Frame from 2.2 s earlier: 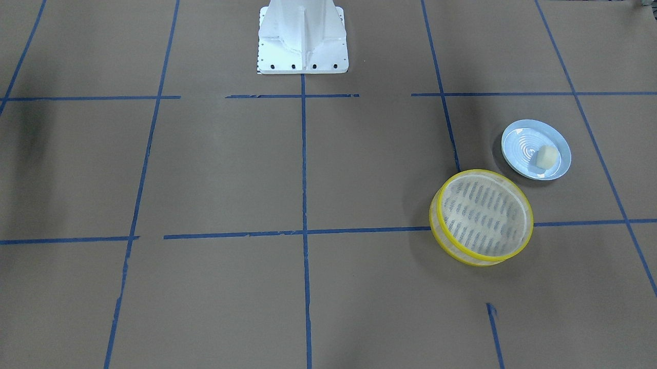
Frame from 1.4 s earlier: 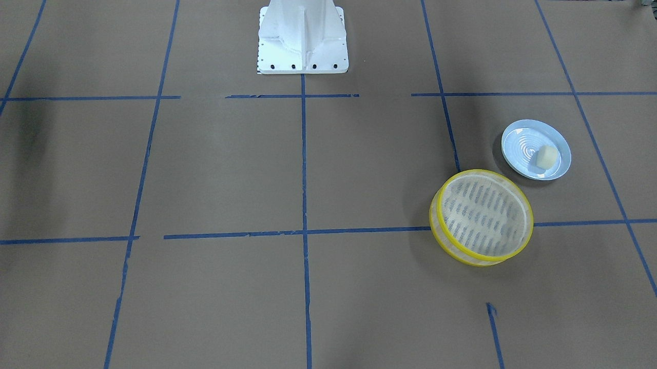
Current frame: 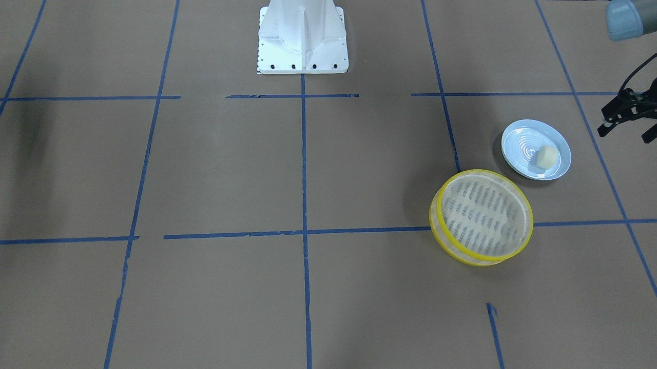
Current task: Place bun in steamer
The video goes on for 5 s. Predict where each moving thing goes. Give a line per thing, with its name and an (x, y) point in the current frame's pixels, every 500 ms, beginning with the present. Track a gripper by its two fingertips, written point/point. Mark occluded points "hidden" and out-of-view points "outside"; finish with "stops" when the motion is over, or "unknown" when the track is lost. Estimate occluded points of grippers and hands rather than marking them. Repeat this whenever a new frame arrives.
robot's left gripper: (643, 140)/(601, 134) (619, 149)/(582, 145) (590, 155)/(556, 153) (575, 154)/(542, 151) (566, 153)/(534, 150) (563, 153)/(531, 150) (559, 154)/(531, 151) (553, 155)/(534, 153) stops

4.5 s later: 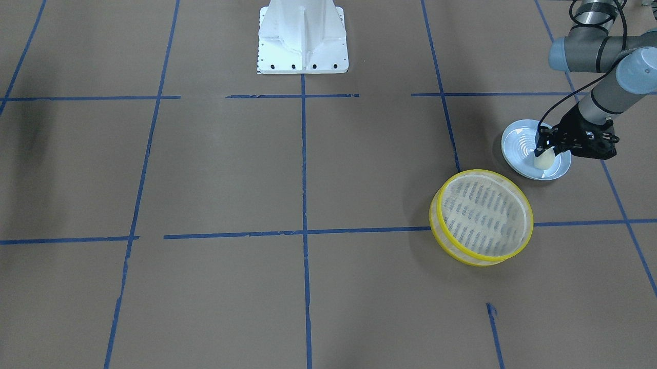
white bun: (544, 158) (544, 148) (544, 138) (538, 136) (516, 157) (500, 178) (495, 198) (489, 215) (482, 211) (477, 209) (476, 207)
robot's left gripper: (549, 155)/(536, 153) (548, 153)/(536, 152) (549, 139)/(537, 137) (547, 128)/(535, 127) (526, 146)/(514, 146) (501, 174)/(488, 174) (497, 203)/(486, 202) (494, 208)/(483, 207) (485, 204)/(474, 203) (497, 204)/(464, 201) (502, 202)/(465, 197)

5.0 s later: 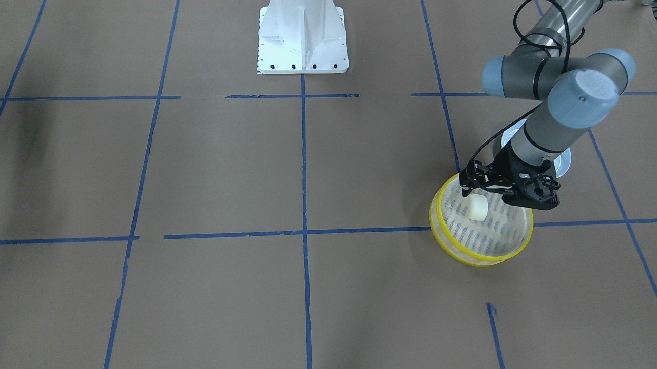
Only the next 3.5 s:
robot's left gripper: (503, 201)/(465, 196) (559, 182)/(517, 177) outside/(641, 158) outside outside outside stops

